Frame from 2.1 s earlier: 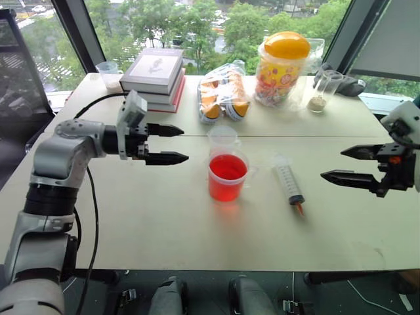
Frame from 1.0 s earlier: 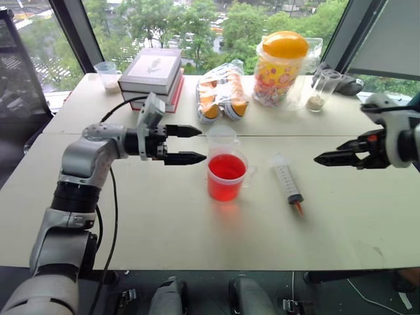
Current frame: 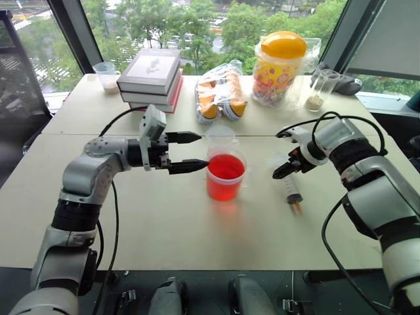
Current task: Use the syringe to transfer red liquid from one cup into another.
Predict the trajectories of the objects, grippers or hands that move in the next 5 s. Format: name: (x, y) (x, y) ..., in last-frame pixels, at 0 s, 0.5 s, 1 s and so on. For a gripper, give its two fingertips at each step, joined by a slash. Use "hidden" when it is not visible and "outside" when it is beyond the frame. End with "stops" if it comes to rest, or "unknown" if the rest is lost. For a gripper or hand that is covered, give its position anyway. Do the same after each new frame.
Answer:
clear plastic syringe with orange tip: (288, 182) (293, 157) (275, 114) (248, 112) (239, 135) (235, 144) (234, 146) (232, 145) (233, 140) (234, 136) (234, 131)
left gripper: (202, 137)/(209, 163) (198, 136)/(205, 161) (193, 125)/(200, 150) (199, 114)/(204, 140) (218, 116)/(218, 143) (234, 118)/(233, 147) (241, 120)/(242, 138) (243, 120)/(244, 123) (245, 112)/(246, 116) (241, 106)/(243, 113) (231, 102)/(234, 118)
right gripper: (280, 169)/(272, 177) (288, 145)/(277, 154) (277, 104)/(261, 110) (256, 103)/(234, 109) (246, 125)/(226, 133) (241, 134)/(223, 143) (240, 136)/(222, 145) (238, 136)/(220, 145) (239, 134)/(221, 141) (240, 131)/(221, 139) (240, 126)/(220, 134)

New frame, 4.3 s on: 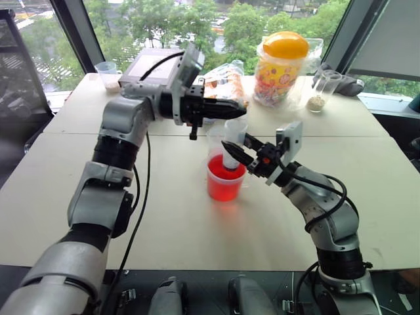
clear plastic syringe with orange tip: (234, 138) (234, 133) (234, 128) (233, 123) (231, 114) (228, 104) (228, 104) (228, 106) (226, 108) (225, 110) (222, 111)
left gripper: (245, 108)/(247, 112) (235, 104)/(238, 116) (225, 100)/(229, 120) (211, 88)/(218, 114) (214, 75)/(224, 99) (216, 62)/(230, 84) (227, 66)/(238, 80) (236, 73)/(239, 76) (233, 76)/(236, 79) (231, 79)/(233, 82) (226, 80)/(228, 83)
right gripper: (240, 133)/(221, 141) (240, 128)/(221, 136) (240, 123)/(220, 131) (240, 118)/(220, 126) (237, 109)/(218, 115) (234, 100)/(217, 105) (233, 100)/(217, 105) (233, 101)/(216, 106) (232, 100)/(215, 106) (231, 100)/(214, 105) (228, 100)/(211, 106)

